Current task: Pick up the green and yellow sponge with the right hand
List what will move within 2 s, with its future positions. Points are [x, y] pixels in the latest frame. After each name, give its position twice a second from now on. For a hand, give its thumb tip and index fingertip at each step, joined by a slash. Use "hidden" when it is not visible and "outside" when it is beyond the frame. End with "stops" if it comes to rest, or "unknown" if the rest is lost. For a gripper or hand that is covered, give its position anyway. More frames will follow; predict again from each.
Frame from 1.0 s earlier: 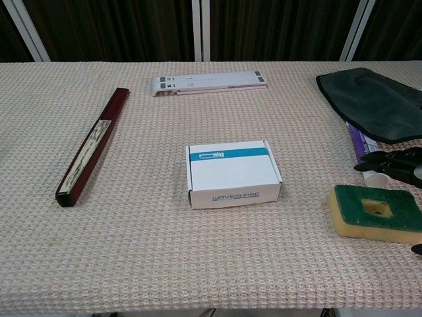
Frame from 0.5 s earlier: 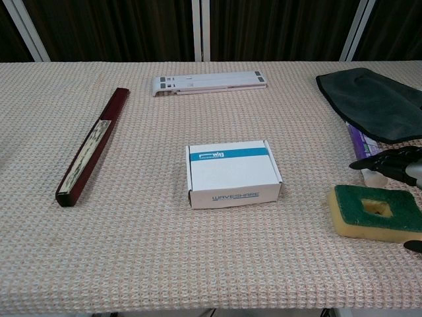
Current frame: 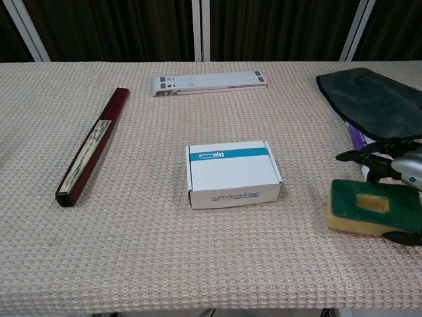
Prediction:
green and yellow sponge: [375, 209] [360, 154] [301, 88] [246, 106] [224, 114]
right robot hand: [383, 235]/[336, 157] [367, 174]/[345, 138] [301, 108]/[286, 70] [245, 126]/[225, 74] [267, 117]/[243, 52]

